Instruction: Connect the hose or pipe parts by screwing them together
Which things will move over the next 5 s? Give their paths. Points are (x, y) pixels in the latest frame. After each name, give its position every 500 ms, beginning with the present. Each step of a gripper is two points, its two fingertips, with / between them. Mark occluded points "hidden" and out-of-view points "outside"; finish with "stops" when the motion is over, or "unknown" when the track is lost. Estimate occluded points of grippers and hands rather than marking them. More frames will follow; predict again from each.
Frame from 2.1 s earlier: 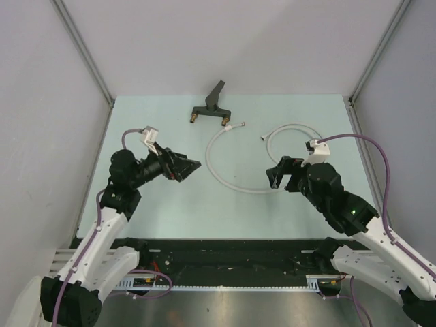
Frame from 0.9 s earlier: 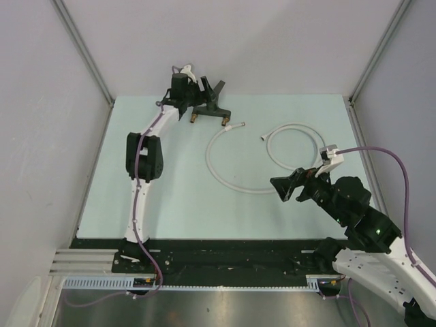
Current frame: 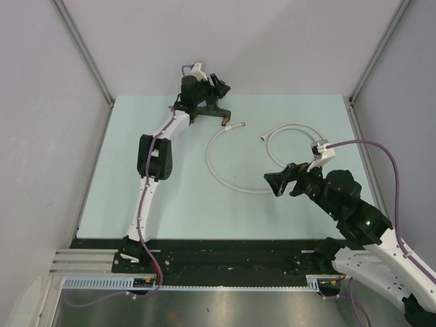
dark grey faucet with brass fittings: (212, 107) (212, 107) (214, 110) (217, 113) (220, 117) (201, 136) (183, 151) (176, 158) stops
robot's left gripper: (218, 89)/(229, 88) (214, 88)/(226, 85) (207, 92)/(218, 88) (219, 95)/(223, 94) (222, 100)/(222, 100) (200, 120)/(200, 120) (174, 136)/(174, 136) (166, 151)/(170, 147) (160, 148)/(173, 140) (198, 143)/(213, 143) (208, 152)/(219, 153)
robot's right gripper: (265, 174)/(286, 168) (270, 175)/(291, 168) (269, 174)/(289, 168) (270, 173)/(291, 167) (273, 175)/(294, 169) (272, 176)/(293, 172) (269, 178)/(289, 174) (268, 179)/(288, 176) (267, 181)/(287, 179) (252, 190)/(270, 188) (256, 188)/(272, 185)

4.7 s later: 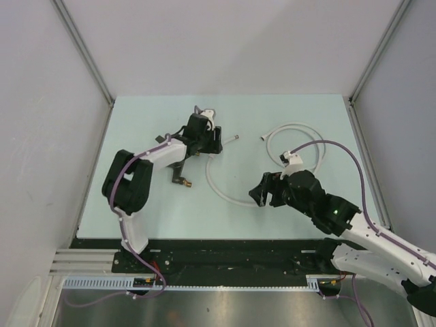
white flexible hose: (267, 164) (267, 164) (272, 165) (277, 167) (281, 168) (281, 169) (280, 170) (282, 170) (280, 171) (280, 172) (288, 173)
robot's left gripper: (207, 147)/(220, 148) (209, 155)/(218, 156) (221, 157)/(221, 157) (230, 152)/(230, 152) (235, 157)/(235, 157) (229, 141)/(229, 141) (225, 140)/(225, 140) (232, 148)/(232, 148) (230, 145)/(230, 145) (229, 139)/(229, 139) (221, 143)/(221, 143)
robot's right gripper: (250, 192)/(267, 189) (257, 187)/(273, 184) (250, 185)/(267, 182) (228, 181)/(245, 176) (225, 183)/(228, 182) (232, 194)/(234, 193) (235, 192)/(237, 191) (231, 186)/(244, 181) (222, 180)/(223, 180) (224, 191)/(225, 191) (237, 189)/(238, 188)

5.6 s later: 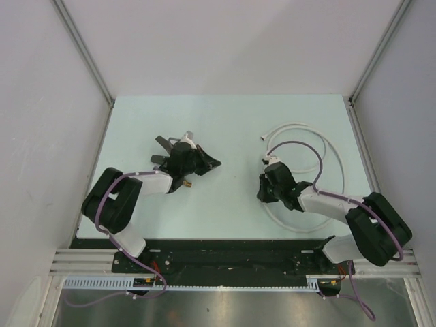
white flexible hose: (302, 175) (296, 173) (287, 171) (285, 170) (285, 170) (286, 171) stops
robot's left gripper: (219, 163)/(219, 163) (215, 164)/(217, 163) (212, 153)/(223, 149) (207, 166)/(220, 162) (217, 165)/(217, 165) (219, 161)/(221, 160) (212, 161)/(221, 157) (181, 152)/(197, 143) (149, 178)/(163, 164) (154, 187)/(168, 173) (157, 190)/(171, 177)
robot's right gripper: (259, 196)/(261, 196) (255, 185)/(257, 185) (239, 203)/(241, 201) (238, 204)/(239, 202) (238, 205)/(239, 203) (243, 198)/(244, 196) (241, 205)/(243, 203) (238, 207)/(247, 200) (207, 178)/(218, 170) (187, 189)/(196, 180) (182, 187)/(184, 184)

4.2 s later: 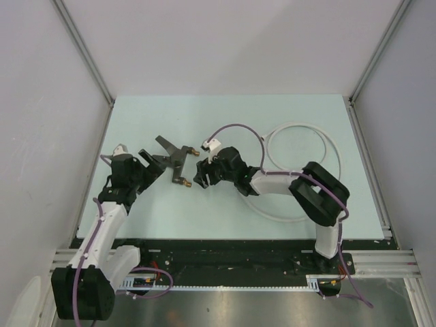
dark grey faucet with brass fittings: (175, 159) (175, 160) (175, 161) (173, 164) (171, 166) (171, 167) (172, 169) (173, 170) stops
robot's left gripper: (149, 180)/(163, 166) (157, 191)/(172, 177) (157, 190)/(169, 177) (166, 192)/(174, 179) (170, 193)/(175, 182) (172, 192)/(175, 184) (173, 192)/(174, 187) (172, 194)/(173, 189) (176, 195)/(178, 190) stops
robot's right gripper: (194, 180)/(204, 172) (182, 191)/(189, 182) (181, 188)/(182, 188) (180, 191)/(181, 189) (178, 193)/(179, 191) (177, 193)/(179, 191) (177, 197)/(181, 191) (207, 163)/(218, 159) (230, 162)/(239, 162) (234, 167)/(244, 167) (234, 169)/(240, 169)

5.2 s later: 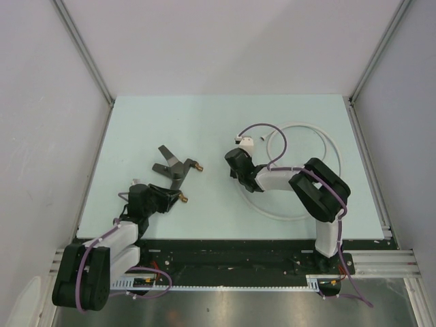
white flexible hose: (288, 170) (281, 171) (277, 172) (275, 173) (273, 172) stops
robot's right gripper: (235, 167)/(238, 167) (212, 181)/(212, 181) (202, 204)/(202, 204) (196, 202)/(196, 202) (194, 201)/(194, 201) (193, 200)/(193, 200) (192, 200)/(192, 200) (192, 199)/(192, 199) (190, 200)/(190, 200) (187, 204)/(190, 200) (186, 203)/(188, 199)

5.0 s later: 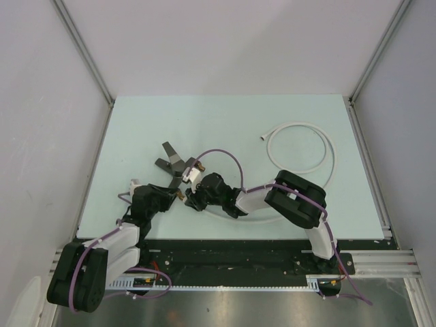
robot's left gripper: (175, 193)/(177, 189) (175, 192)/(176, 187) (176, 192)/(177, 188) (176, 188)/(177, 184) (176, 186)/(177, 182) (177, 187)/(178, 183) (185, 195)/(187, 188) (183, 198)/(186, 187) (176, 196)/(180, 183) (175, 192)/(179, 181) (175, 191)/(179, 181)
robot's right gripper: (186, 203)/(188, 199) (184, 200)/(187, 197) (185, 199)/(188, 196) (185, 195)/(187, 193) (186, 192)/(187, 191) stops

